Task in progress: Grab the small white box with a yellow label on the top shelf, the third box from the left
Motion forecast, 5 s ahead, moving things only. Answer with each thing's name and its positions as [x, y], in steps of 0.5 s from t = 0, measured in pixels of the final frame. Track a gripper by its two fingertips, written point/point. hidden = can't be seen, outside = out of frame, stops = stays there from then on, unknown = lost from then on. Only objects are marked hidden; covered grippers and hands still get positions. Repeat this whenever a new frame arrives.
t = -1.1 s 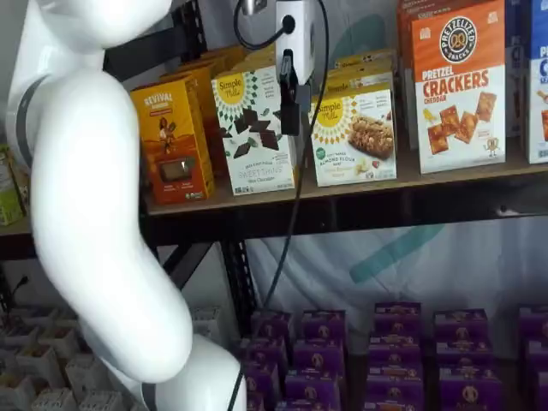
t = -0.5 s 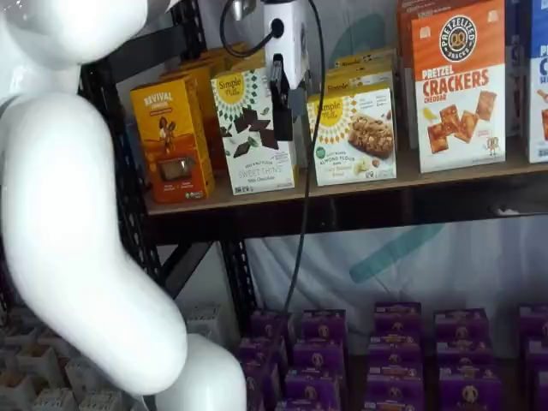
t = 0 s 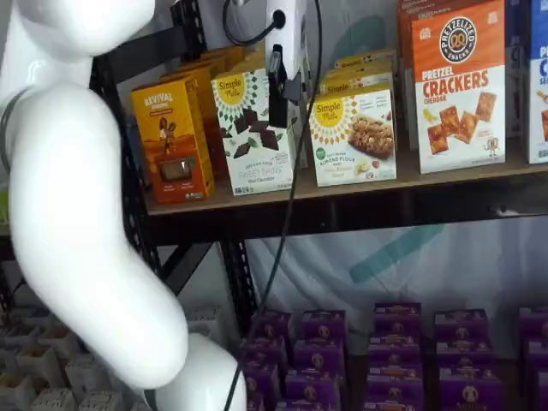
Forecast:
gripper: [279, 124]/[291, 99] [292, 113]/[304, 84] [316, 120]/[325, 94] [326, 121]/[333, 100] [329, 126]/[336, 105] [330, 129]/[335, 111] [329, 129]/[334, 112] [330, 129]/[334, 115] [332, 130]/[335, 119] stops

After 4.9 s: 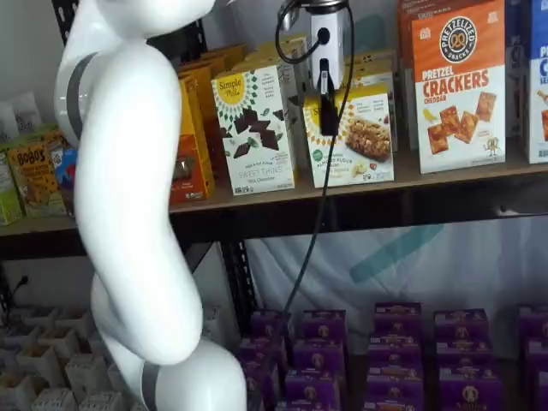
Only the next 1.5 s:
white and yellow almond flour bar box: [349, 137] [342, 137] [319, 149] [295, 168]
gripper: [331, 131]/[334, 122] [322, 130]/[325, 121] [298, 138]/[303, 131] [272, 157]/[278, 149]

